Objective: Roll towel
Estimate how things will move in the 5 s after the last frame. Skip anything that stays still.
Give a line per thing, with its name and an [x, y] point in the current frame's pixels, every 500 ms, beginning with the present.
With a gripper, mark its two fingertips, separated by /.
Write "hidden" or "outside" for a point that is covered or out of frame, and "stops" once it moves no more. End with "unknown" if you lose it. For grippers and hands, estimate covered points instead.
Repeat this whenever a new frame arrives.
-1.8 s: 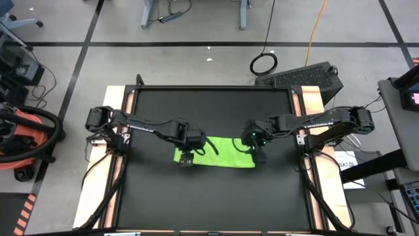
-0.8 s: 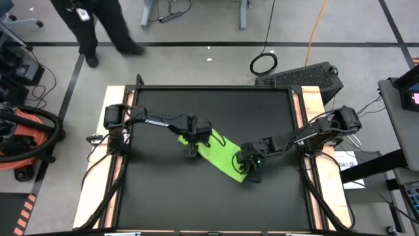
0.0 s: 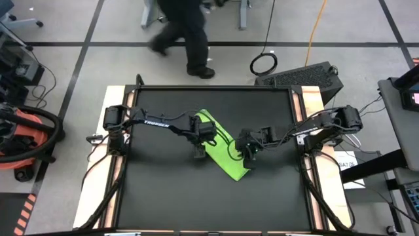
green towel: [221, 146] [218, 149] [214, 149] stops
left gripper: [204, 138]/[204, 134] [207, 134]/[207, 130] [207, 130]/[207, 126] [207, 135]/[207, 131] [207, 152]/[208, 148] [203, 178]/[206, 173] [199, 189]/[201, 183] [199, 188]/[199, 182] [200, 186]/[200, 180] [201, 184]/[200, 179] [202, 181]/[201, 179]
right gripper: [240, 157]/[239, 153] [233, 164]/[231, 161] [228, 171]/[227, 168] [229, 170]/[228, 167] [237, 176]/[235, 171] [241, 186]/[239, 180] [236, 190]/[235, 183] [228, 187]/[228, 180] [226, 183]/[226, 178] stops

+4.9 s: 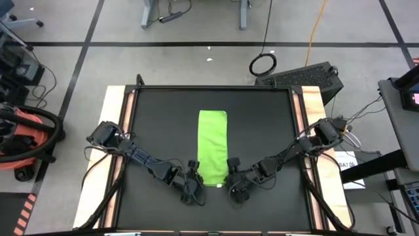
left gripper: [202, 182]/[201, 180] [201, 181]/[201, 179] [201, 180]/[201, 178] [199, 181]/[200, 177] [192, 186]/[194, 179] [193, 188]/[194, 181] [196, 190]/[196, 183] [198, 190]/[197, 184] [200, 190]/[199, 185] [200, 187]/[200, 185] [200, 184]/[200, 182]
right gripper: [226, 181]/[226, 179] [226, 179]/[226, 177] [225, 178]/[225, 176] [225, 176]/[225, 174] [225, 173]/[225, 171] [225, 172]/[225, 170] [225, 171]/[225, 169] [225, 169]/[225, 167] [225, 169]/[225, 167] [226, 170]/[226, 168] [229, 174]/[229, 171]

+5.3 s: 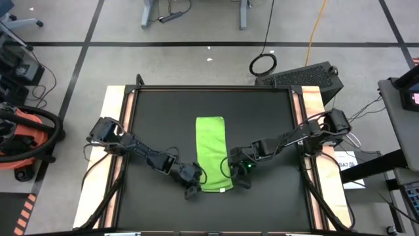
left gripper: [200, 182]/[200, 180] [202, 176]/[202, 174] [203, 175]/[203, 173] [204, 173]/[204, 172] [203, 175]/[203, 172] [202, 179]/[202, 175] [199, 184]/[199, 178] [191, 195]/[192, 187] [198, 199]/[198, 192] [203, 199]/[202, 194] [205, 196]/[204, 194]
right gripper: [232, 176]/[231, 172] [240, 186]/[238, 178] [237, 187]/[236, 180] [234, 189]/[233, 182] [232, 189]/[232, 183] [231, 189]/[231, 184] [229, 189]/[229, 186] stops

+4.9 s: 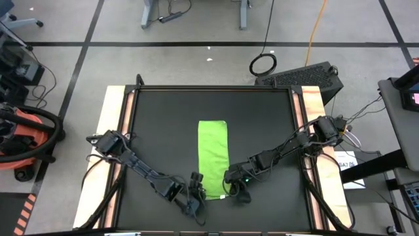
green towel: [213, 160] [213, 161] [213, 162] [213, 163] [214, 163] [214, 162] [214, 161] [214, 162] [215, 159] [215, 151] [216, 143]
left gripper: [205, 196]/[204, 193] [205, 197]/[204, 195] [206, 198]/[204, 196] [208, 195]/[208, 193] [209, 190]/[208, 188] [210, 186]/[209, 184] [210, 184]/[209, 182] [209, 185]/[209, 183] [209, 177]/[209, 174] [209, 162]/[209, 159] [209, 147]/[209, 144]
right gripper: [227, 189]/[227, 187] [226, 188]/[226, 186] [227, 186]/[227, 184] [230, 182]/[230, 180] [239, 187]/[237, 181] [239, 191]/[238, 184] [236, 193]/[235, 187] [235, 186]/[233, 182] [232, 173]/[231, 169] [230, 158]/[229, 154] [227, 142]/[227, 139]

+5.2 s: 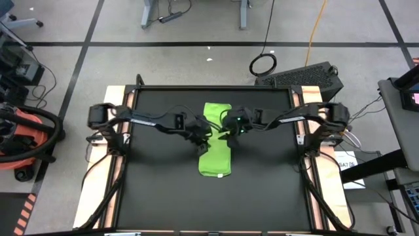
left gripper: [209, 141]/[209, 138] [204, 163]/[204, 159] [204, 170]/[204, 167] [204, 170]/[204, 167] [204, 170]/[204, 167] [204, 170]/[204, 167] [203, 173]/[203, 168] [201, 175]/[202, 170] [196, 178]/[198, 171] [202, 175]/[201, 170] [204, 172]/[203, 169]
right gripper: [227, 136]/[227, 132] [230, 161]/[229, 157] [227, 173]/[227, 168] [227, 176]/[227, 170] [227, 176]/[227, 169] [227, 174]/[227, 170] stops

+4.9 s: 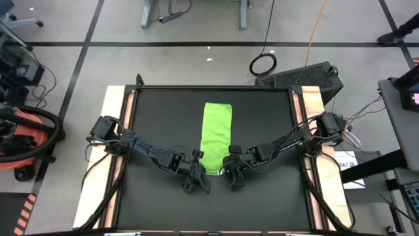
left gripper: [204, 173]/[203, 170] [205, 170]/[204, 167] [206, 167]/[205, 165] [206, 165]/[205, 163] [206, 163]/[205, 161] [206, 162]/[205, 160] stops
right gripper: [227, 172]/[227, 170] [228, 170]/[228, 169] [229, 169]/[229, 167] [229, 167]/[229, 165] [230, 164]/[230, 162] [231, 161]/[231, 158] [232, 163]/[231, 160] [233, 169]/[231, 164] [233, 175]/[232, 169] [231, 176]/[230, 170] [229, 174]/[229, 169]

